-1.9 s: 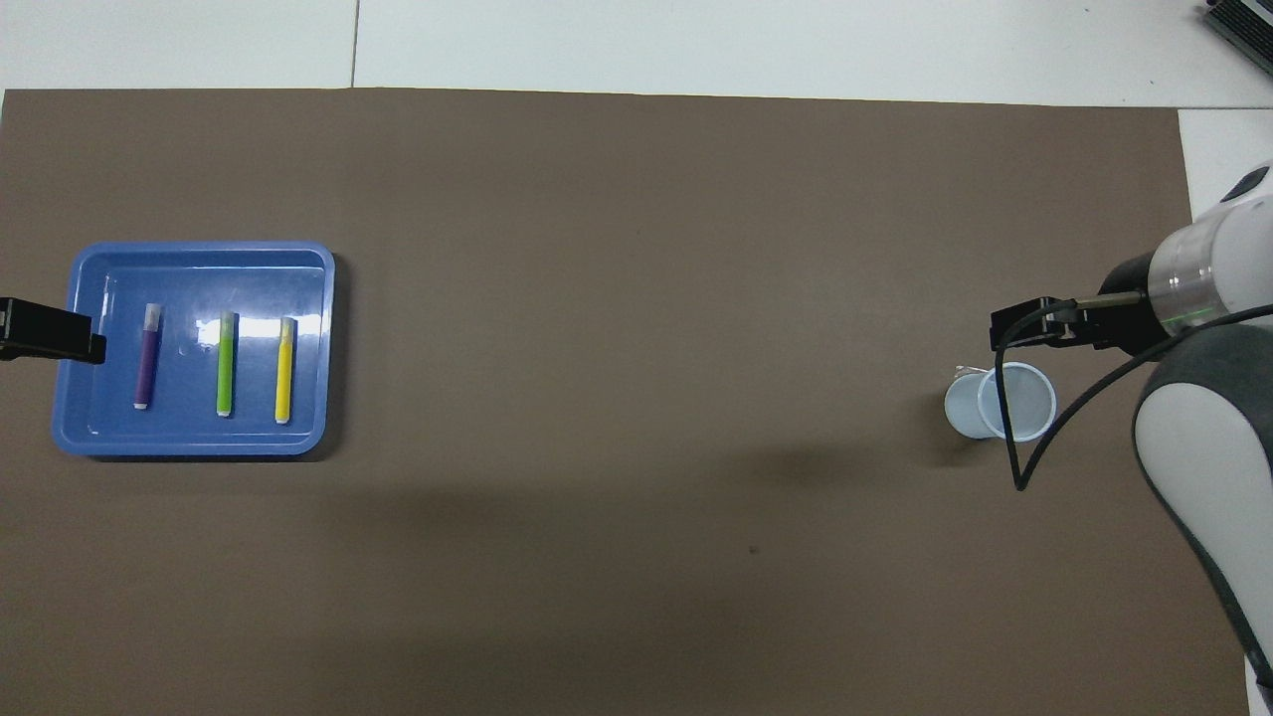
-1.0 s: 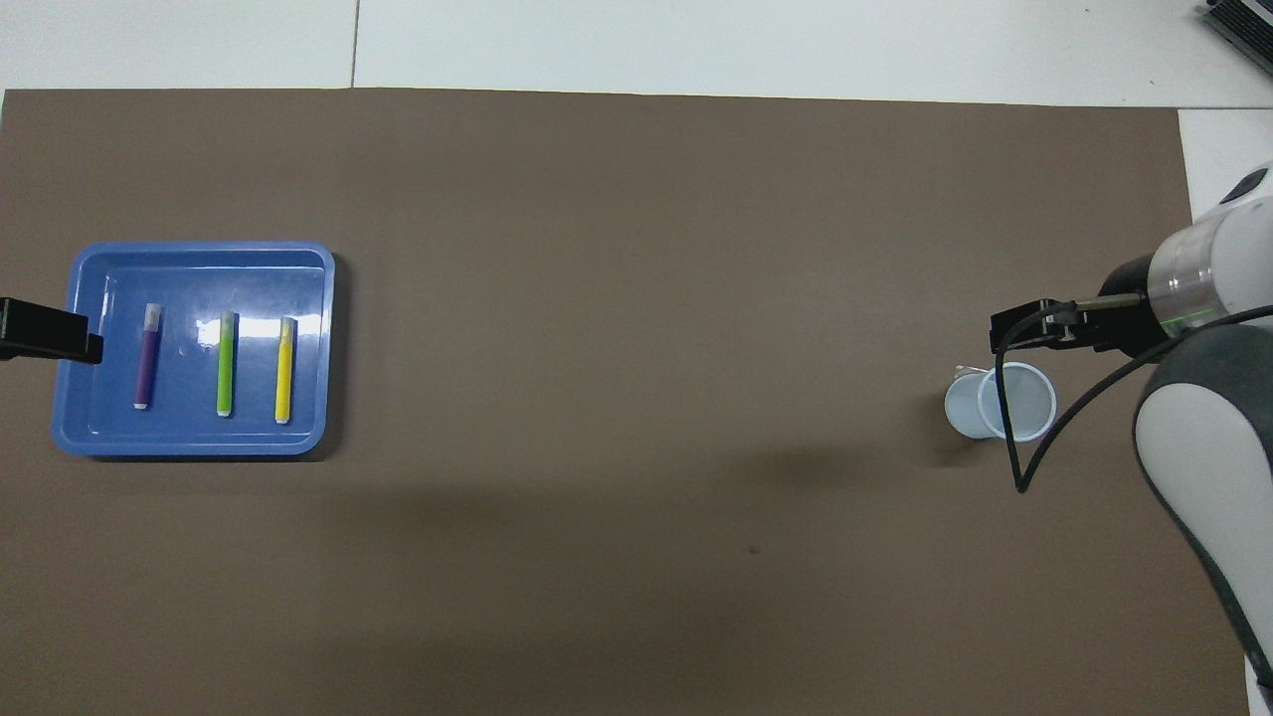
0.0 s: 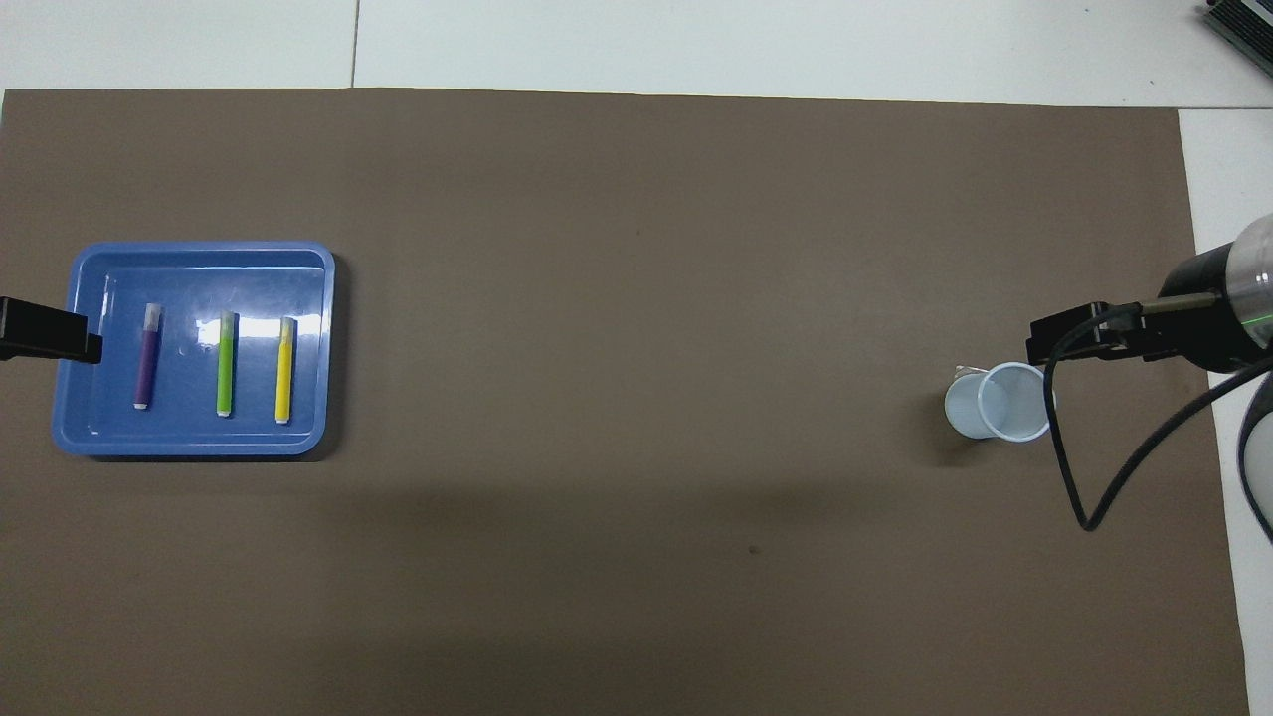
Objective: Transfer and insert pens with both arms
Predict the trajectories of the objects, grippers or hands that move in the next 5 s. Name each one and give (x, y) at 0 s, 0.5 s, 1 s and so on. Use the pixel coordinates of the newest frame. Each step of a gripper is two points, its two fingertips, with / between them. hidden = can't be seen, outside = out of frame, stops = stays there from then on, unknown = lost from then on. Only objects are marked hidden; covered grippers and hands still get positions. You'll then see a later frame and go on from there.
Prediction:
robot's left gripper: (86, 349)/outside (99, 359)/outside (160, 377)/(60, 381) (208, 368)/(117, 372) (249, 344)/(167, 348) (280, 340)/(205, 344) (298, 338)/(227, 342) (302, 345)/(243, 348) (296, 348)/(256, 350) (284, 348)/(267, 349) (282, 351)/(266, 354)
robot's right gripper: (1144, 347)/(1037, 351) (1142, 345)/(1035, 349) (1129, 337)/(1023, 346) (1019, 312)/(921, 326) (878, 331)/(788, 324) (781, 348)/(698, 320) (709, 370)/(629, 338) (633, 378)/(550, 354) (585, 388)/(502, 369) stops

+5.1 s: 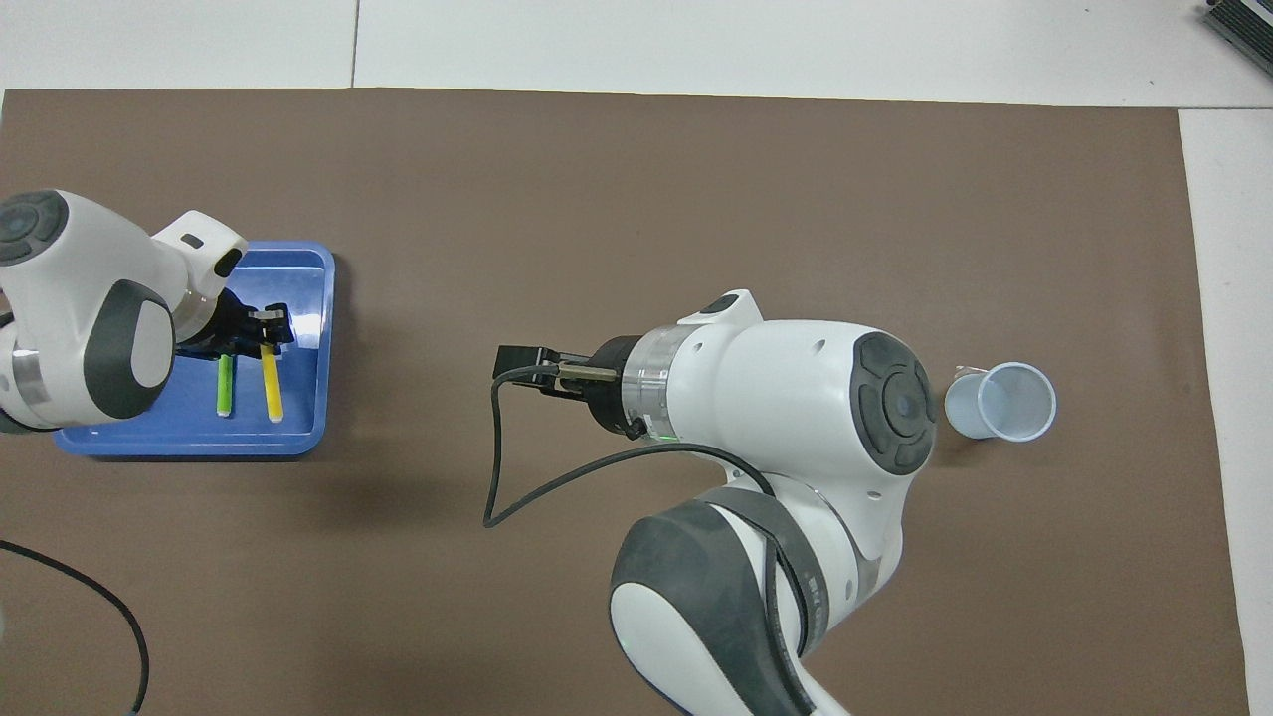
yellow pen: (268, 368) (280, 346) (367, 350) (394, 360) (404, 367) (411, 379) stops
robot's left gripper: (278, 347)/(261, 351) (277, 317)/(262, 329) (355, 330)/(346, 349) (390, 347)/(383, 367) (396, 358)/(390, 379) (399, 369)/(394, 390) stops
robot's right gripper: (587, 388)/(504, 369) (586, 387)/(504, 368) (553, 389)/(472, 362) (500, 419)/(415, 389) (473, 412)/(417, 391) (464, 388)/(411, 367) (460, 384)/(409, 363) (441, 395)/(397, 378) (436, 394)/(400, 381) (433, 388)/(408, 379) (427, 387)/(412, 381)

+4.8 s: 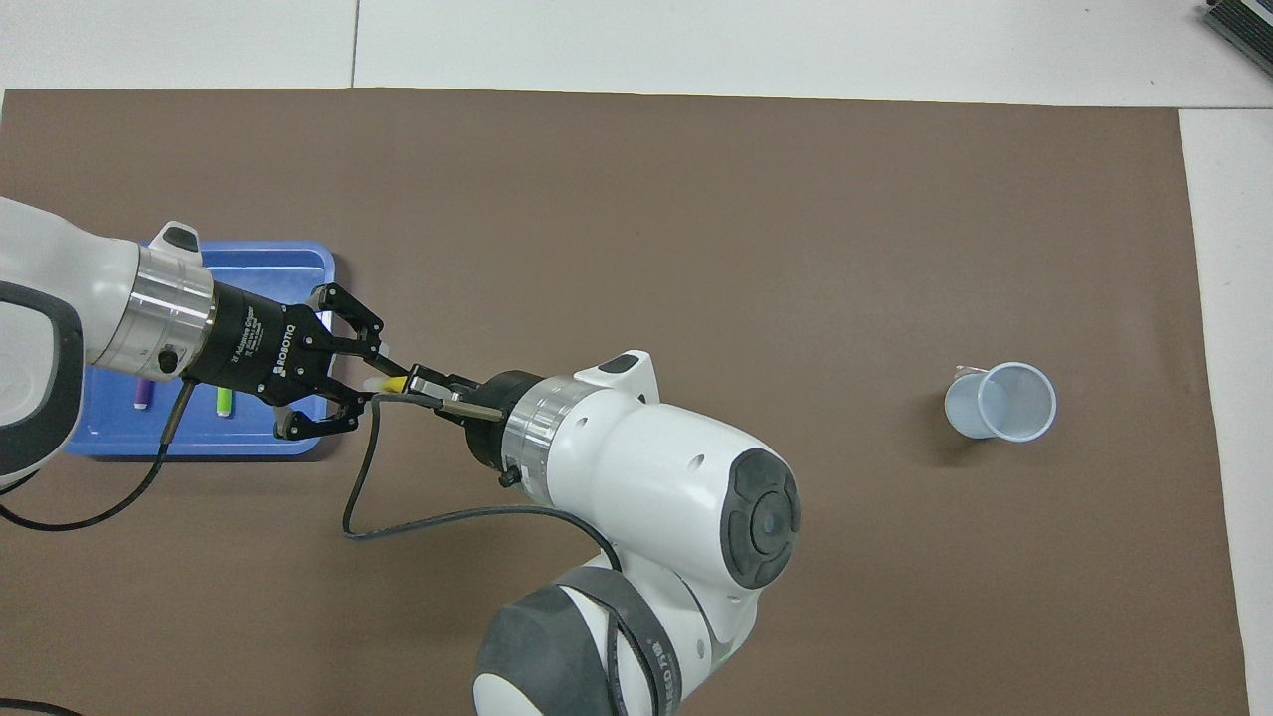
yellow pen: (412, 384) (414, 384) (509, 354) (688, 351) hidden hidden (1016, 392) (999, 393) (989, 403) (992, 406) hidden
robot's left gripper: (403, 374)/(398, 396) (405, 365)/(395, 406) (404, 363)/(392, 413) (376, 371)/(357, 417) (268, 385)/(234, 417) (179, 385)/(136, 396) (168, 367)/(126, 368) (189, 350)/(149, 353) (215, 343)/(178, 346) (232, 346)/(196, 349) (235, 345)/(205, 347)
robot's right gripper: (428, 387)/(412, 381) (430, 385)/(414, 379) (501, 353)/(485, 349) (682, 339)/(667, 342) (948, 356)/(935, 366) (1046, 366)/(1035, 377) (1038, 389)/(1027, 400) (1042, 387)/(1018, 412) (1058, 348)/(1007, 401) (1012, 319)/(954, 380) (866, 332)/(793, 374)

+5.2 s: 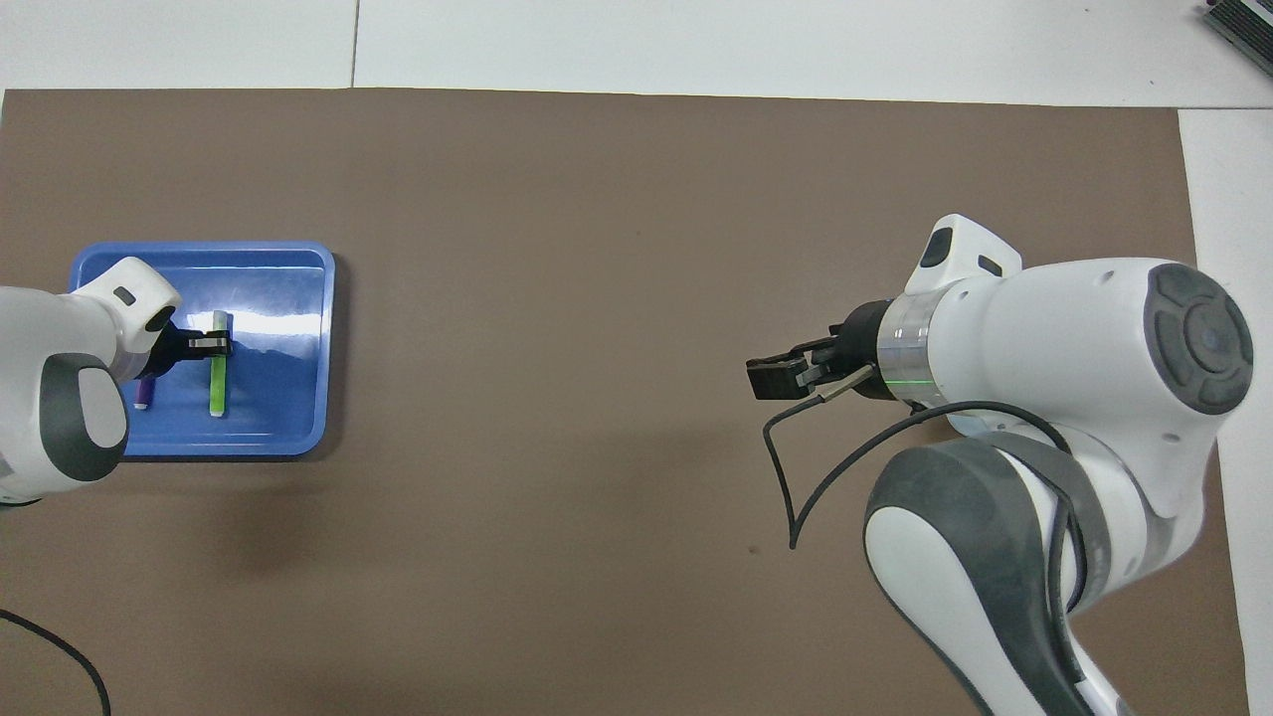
green pen: (219, 364) (223, 360) (227, 356) (292, 358) (342, 374) (369, 404) (376, 415) (381, 418) stops
robot's left gripper: (224, 345)/(212, 346) (227, 352)/(215, 353) (229, 332)/(216, 338) (289, 336)/(280, 347) (336, 359)/(330, 374) (362, 397)/(358, 413) (372, 406)/(369, 423) (373, 409)/(370, 426) (374, 410)/(371, 426) (376, 410)/(374, 427) (376, 395)/(370, 437)
robot's right gripper: (826, 336)/(751, 368) (726, 359)/(649, 357) (596, 417)/(513, 405) (530, 442)/(448, 422) (525, 433)/(443, 408) (450, 441)/(372, 424) (427, 424)/(371, 410) (423, 415)/(386, 405) (420, 414)/(391, 406) stops

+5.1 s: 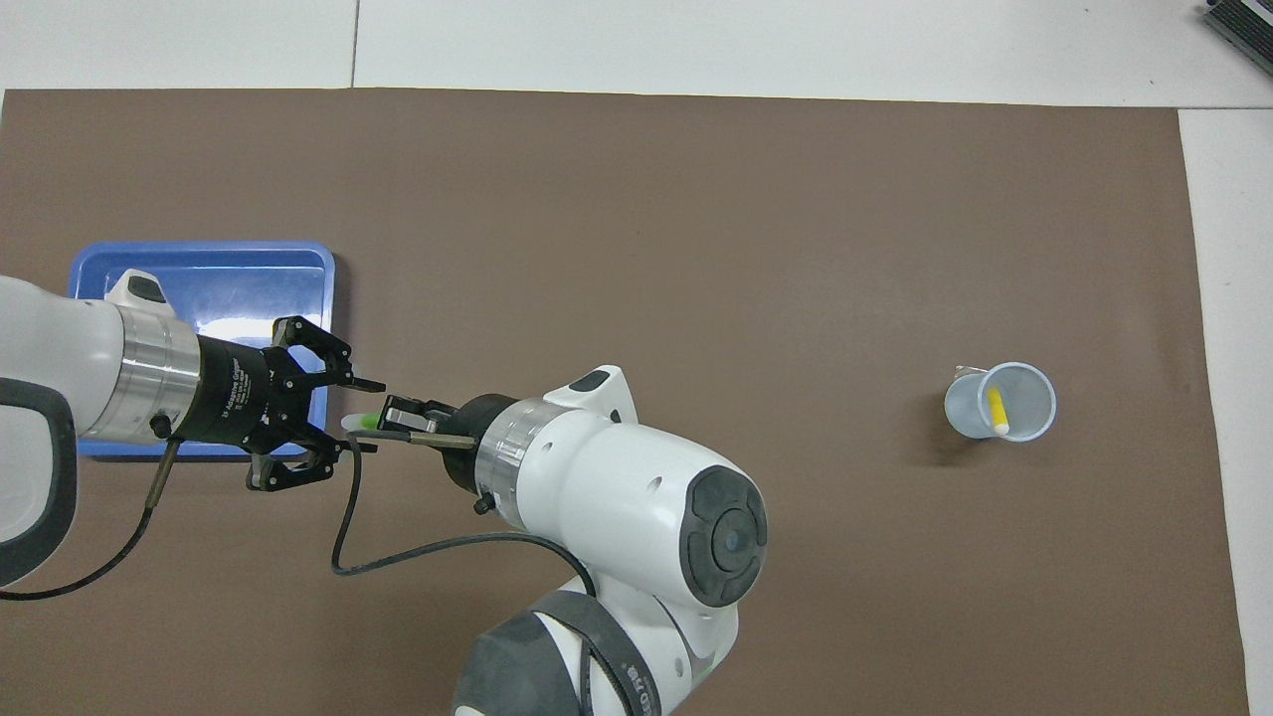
green pen: (386, 422) (462, 390) (618, 375) (766, 390) hidden hidden (1008, 380) hidden hidden hidden hidden
robot's left gripper: (375, 388)/(367, 443) (379, 407)/(360, 453) (272, 425)/(235, 451) (177, 425)/(134, 432) (151, 395)/(110, 396) (157, 378)/(117, 375) (152, 371)/(113, 366) (163, 364)/(125, 359) (154, 354)/(141, 352) (153, 356)/(140, 354) (145, 348)/(130, 350)
robot's right gripper: (414, 411)/(396, 407) (488, 378)/(471, 375) (611, 355)/(595, 356) (842, 363)/(828, 373) (1005, 343)/(995, 357) (1021, 368)/(1011, 382) (1026, 362)/(997, 403) (945, 366)/(909, 399) (849, 373)/(807, 391) (739, 371)/(693, 372) (683, 371)/(637, 365)

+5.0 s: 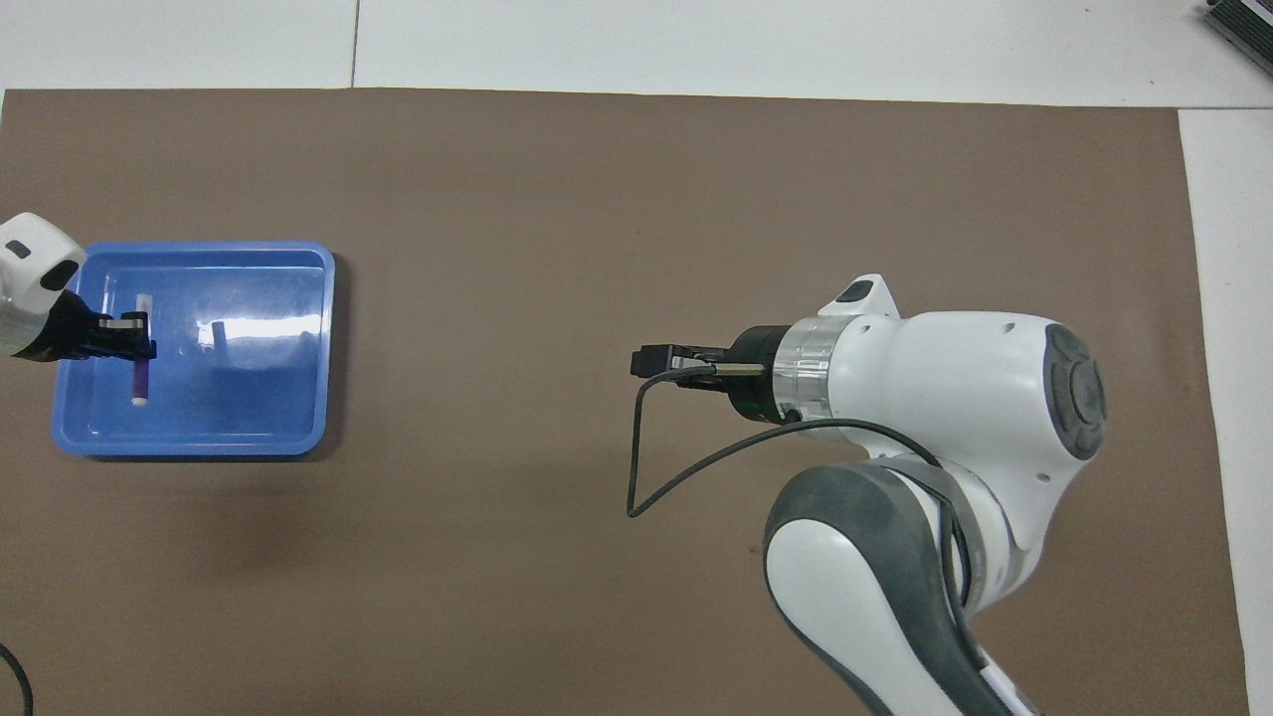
purple pen: (141, 350) (208, 352) (297, 350) (359, 365) (377, 388) (380, 396) (380, 399) (380, 402) (383, 400) (427, 392) (463, 386)
robot's left gripper: (147, 348)/(132, 350) (217, 341)/(205, 351) (304, 337)/(297, 352) (367, 354)/(363, 371) (375, 382)/(371, 399) (375, 387)/(370, 405) (375, 389)/(370, 407) (377, 392)/(373, 409) (387, 390)/(379, 416) (387, 378)/(371, 437) (322, 382)/(270, 444)
robot's right gripper: (680, 370)/(634, 364) (626, 369)/(582, 355) (558, 386)/(499, 364) (469, 397)/(403, 379) (451, 396)/(392, 386) (434, 402)/(376, 394) (418, 401)/(381, 396) (404, 400)/(388, 398) (409, 399)/(392, 396) (442, 391)/(426, 389) (541, 374)/(527, 377)

